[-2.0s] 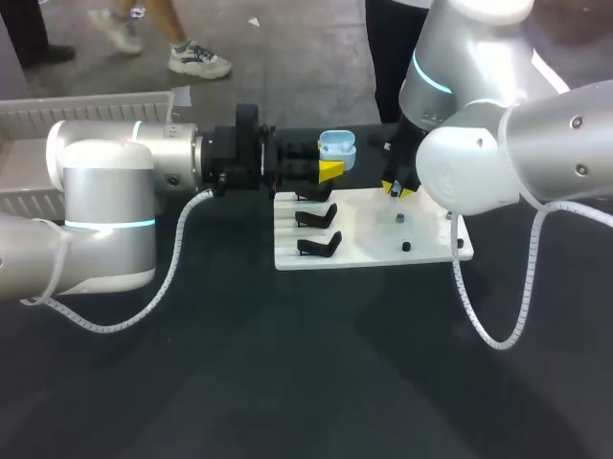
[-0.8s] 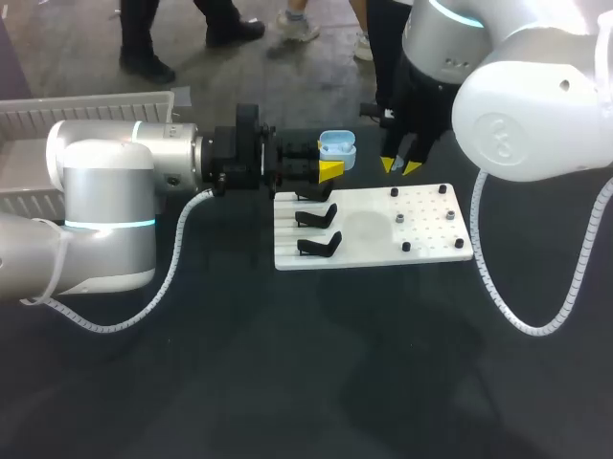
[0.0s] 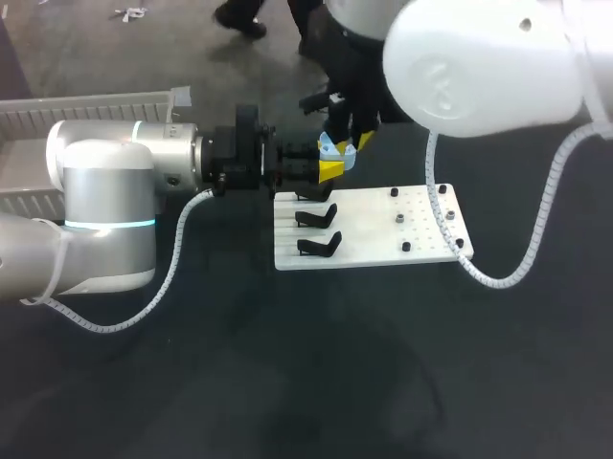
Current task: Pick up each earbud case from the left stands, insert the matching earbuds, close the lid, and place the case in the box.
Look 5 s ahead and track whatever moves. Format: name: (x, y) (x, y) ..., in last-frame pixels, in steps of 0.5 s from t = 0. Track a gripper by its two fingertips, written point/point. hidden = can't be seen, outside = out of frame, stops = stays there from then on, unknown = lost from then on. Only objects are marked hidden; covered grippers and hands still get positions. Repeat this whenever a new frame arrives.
light blue earbud: (350, 150) (328, 141) (328, 139) (335, 138) (339, 143) (337, 146) stops
robot's right gripper: (343, 149)/(354, 145) (322, 140)/(332, 137) (319, 138)/(329, 134) (330, 138)/(340, 134) (332, 142)/(341, 138) (330, 144)/(339, 139) (328, 142)/(337, 138) (326, 143)/(335, 138) (329, 145)/(338, 141) stops

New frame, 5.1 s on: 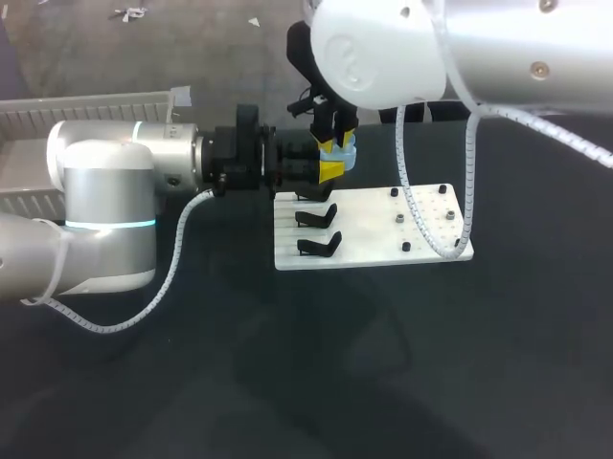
light blue earbud case: (337, 152) (338, 153) (338, 153) (338, 153) (338, 153) (338, 152) (338, 152) (338, 152) (338, 153) (294, 131) (238, 104)
robot's left gripper: (342, 156)/(343, 166) (342, 156)/(343, 166) (342, 156)/(343, 166) (342, 156)/(343, 166) (342, 155)/(343, 166) (342, 156)/(343, 166) (342, 155)/(343, 165) (342, 155)/(343, 165) (342, 156)/(343, 166) (342, 155)/(343, 165) (284, 106)/(287, 116)
robot's right gripper: (330, 149)/(339, 145) (330, 149)/(339, 145) (331, 149)/(339, 144) (330, 151)/(339, 145) (326, 153)/(341, 143) (326, 149)/(342, 139) (331, 111)/(349, 102) (347, 124)/(363, 117) (347, 130)/(365, 124) (343, 126)/(368, 120) (351, 132)/(410, 123)

